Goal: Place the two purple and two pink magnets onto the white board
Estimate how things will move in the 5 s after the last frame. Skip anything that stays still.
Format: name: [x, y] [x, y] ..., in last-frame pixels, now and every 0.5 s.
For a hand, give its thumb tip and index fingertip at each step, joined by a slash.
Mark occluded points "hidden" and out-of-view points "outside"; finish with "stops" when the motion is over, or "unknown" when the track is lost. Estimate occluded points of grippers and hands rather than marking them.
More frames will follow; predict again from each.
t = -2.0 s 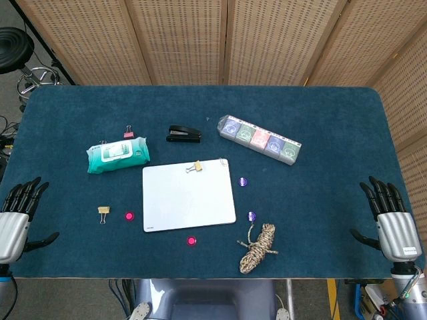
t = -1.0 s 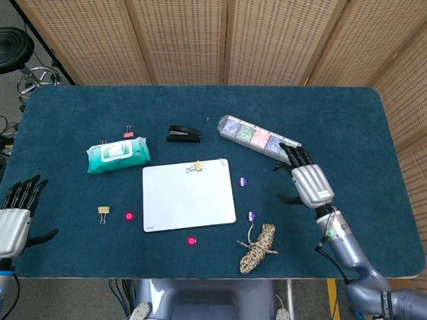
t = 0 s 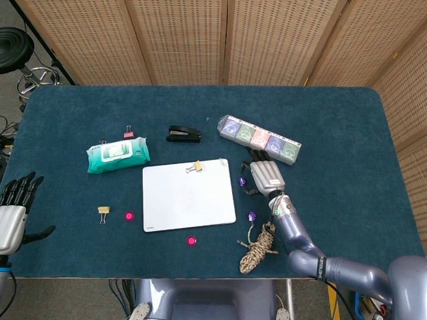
purple round magnet: [243, 181] [243, 181] [243, 181] [242, 182] [239, 181] [232, 181] [217, 185] [209, 186] stops
right robot hand: [244, 188]/[242, 174] [243, 189]/[240, 175] [243, 188]/[241, 176] [243, 187]/[242, 176] [240, 187]/[239, 176] [234, 187]/[232, 176] [219, 191]/[217, 179] [211, 193]/[206, 176] [226, 199]/[219, 179] [243, 212]/[235, 191] [249, 220]/[241, 201]

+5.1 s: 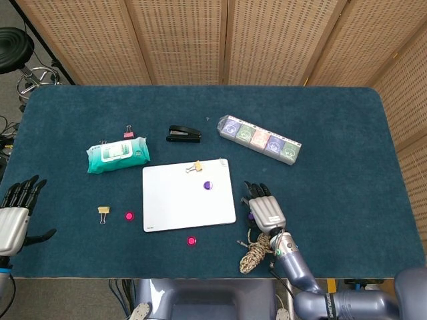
purple round magnet: [252, 216] [252, 216] [252, 215] [252, 215] [251, 216] [251, 215] [250, 214] [224, 207] [203, 203] [200, 200] [209, 203]
right robot hand: [250, 221]/[242, 203] [249, 223]/[243, 208] [251, 221]/[247, 208] [252, 221]/[249, 209] [252, 221]/[250, 210] [252, 220]/[250, 209] [252, 219]/[250, 208] [227, 213]/[224, 202] [206, 209]/[203, 198] [204, 205]/[199, 195] [212, 209]/[207, 197]

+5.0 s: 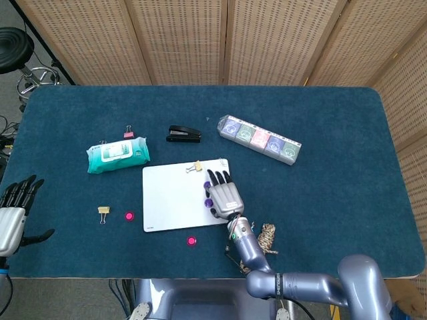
left robot hand: [54, 230]/[44, 180] [55, 231]/[45, 181] [59, 233]/[51, 184] [69, 240]/[66, 191] [87, 249]/[93, 201] [127, 257]/[148, 218] [159, 254]/[182, 229] [177, 248]/[194, 229] [184, 247]/[200, 231] [188, 246]/[201, 234] [190, 246]/[200, 237]
right robot hand: [212, 209]/[207, 197] [211, 217]/[204, 192] [260, 199]/[255, 172] [320, 210]/[327, 194] [356, 226]/[368, 198] [368, 235]/[390, 193] [365, 236]/[387, 194] [361, 237]/[380, 195] [357, 237]/[375, 195] [358, 236]/[376, 194] [360, 236]/[379, 194]

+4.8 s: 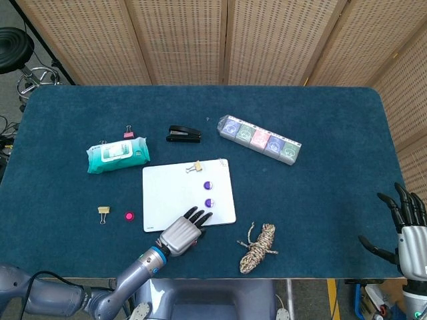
pink round magnet: [193, 241] [193, 241] [193, 240] [192, 237] [176, 213] [174, 206] stops
left robot hand: [189, 246]/[201, 236] [190, 245]/[199, 237] [190, 245]/[199, 237] [189, 241]/[197, 233] [174, 219]/[181, 209] [172, 212]/[179, 202] [171, 211]/[177, 200] [164, 210]/[171, 194] [131, 216]/[141, 197] [125, 221]/[133, 204] [124, 222]/[132, 207]

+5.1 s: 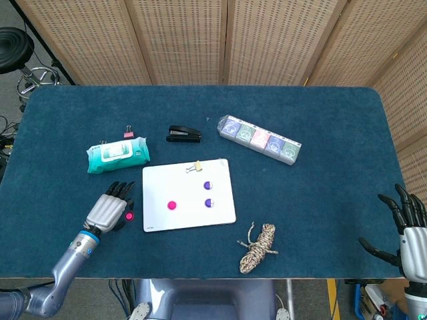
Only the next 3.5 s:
pink round magnet: [129, 216] [129, 217] [129, 215] [141, 200] [160, 188] [169, 188] stops
left robot hand: [124, 223]/[131, 208] [125, 222]/[130, 212] [126, 221]/[131, 210] [137, 206]/[142, 195] [157, 193]/[161, 183] [166, 193]/[169, 182] [166, 193]/[173, 174] [147, 194]/[155, 156]

